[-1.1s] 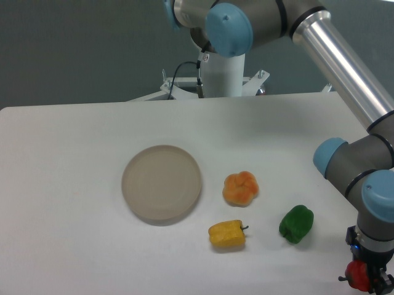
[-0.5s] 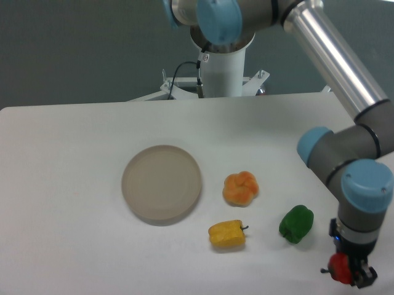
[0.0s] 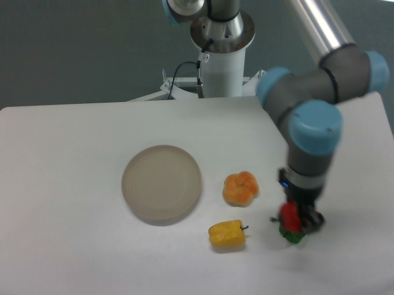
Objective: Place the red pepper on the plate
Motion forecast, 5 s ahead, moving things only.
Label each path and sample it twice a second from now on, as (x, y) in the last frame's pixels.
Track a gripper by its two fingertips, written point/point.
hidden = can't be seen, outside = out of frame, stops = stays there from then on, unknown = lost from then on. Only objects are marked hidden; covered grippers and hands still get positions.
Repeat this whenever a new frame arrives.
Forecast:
red pepper: (292, 217) (219, 181) (180, 175) (165, 181) (163, 184) stops
gripper: (302, 222)/(295, 209) (226, 187)/(219, 176) (185, 176)/(178, 167) (172, 189)/(164, 181) (168, 191)/(160, 183) (169, 193)/(162, 184) (169, 194)/(162, 184) (170, 193)/(162, 183) (175, 198)/(157, 174) (201, 197)/(178, 174) (268, 208)/(243, 184)

